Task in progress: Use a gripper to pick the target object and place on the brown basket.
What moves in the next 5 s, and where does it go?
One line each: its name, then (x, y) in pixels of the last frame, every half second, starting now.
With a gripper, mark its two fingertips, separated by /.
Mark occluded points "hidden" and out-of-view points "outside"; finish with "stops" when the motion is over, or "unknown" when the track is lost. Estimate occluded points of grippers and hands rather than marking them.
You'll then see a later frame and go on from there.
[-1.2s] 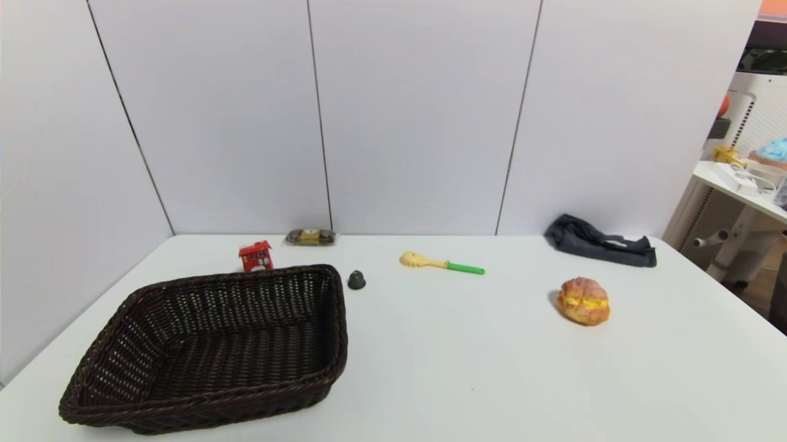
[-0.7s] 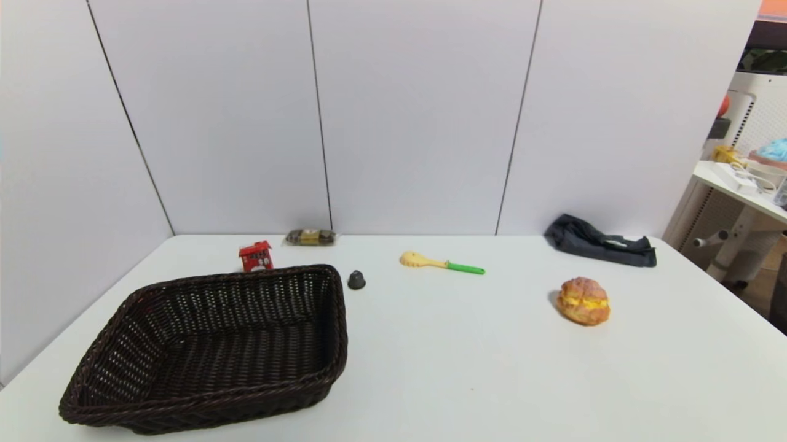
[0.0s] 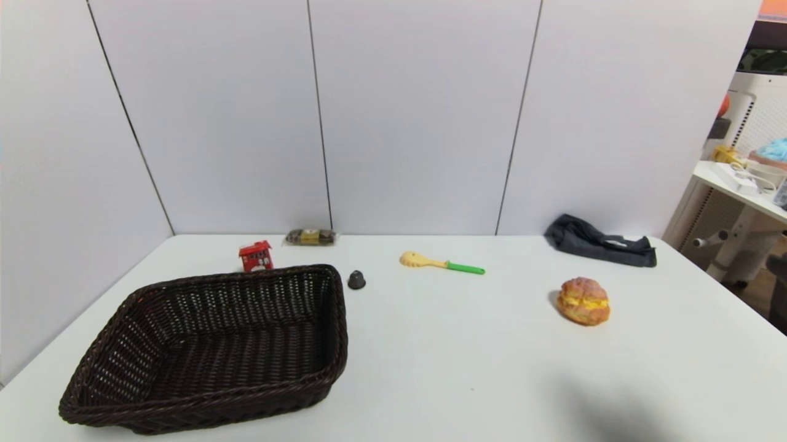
bun with yellow filling: (583, 301) (583, 301) (583, 301) (583, 301) (583, 301) (584, 300) (589, 292) (553, 237) (421, 227) (282, 243) (249, 295)
robot's right gripper: (760, 268)/outside (634, 226)/(702, 217) (575, 254)/(630, 245) (568, 279)/(621, 270) (560, 292)/(611, 284) (568, 297)/(596, 292) (581, 291)/(593, 289) (548, 227)/(560, 224) (429, 196)/(441, 189) (276, 229)/(293, 218) (244, 282)/(260, 270)

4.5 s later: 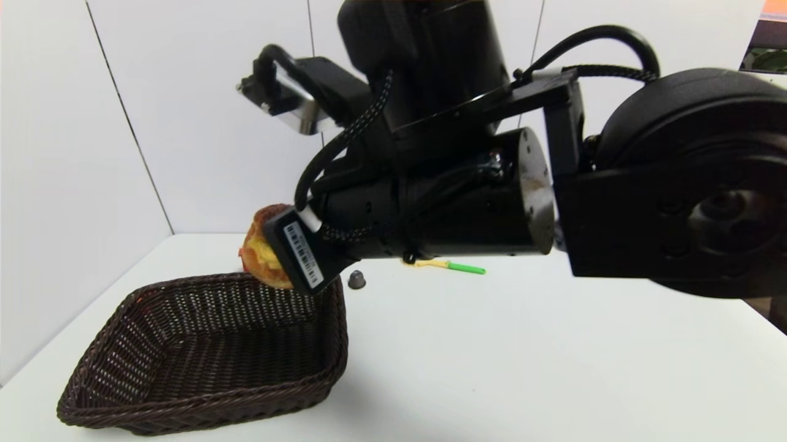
bun with yellow filling: (277, 247) (247, 299) (258, 320) (271, 339) (285, 359) stops
robot's right gripper: (271, 234)/(288, 223) (242, 284)/(259, 272) (233, 315)/(275, 281) (238, 299)/(295, 257) (314, 259)/(370, 224) (534, 271)/(588, 250) (718, 374)/outside outside outside outside outside

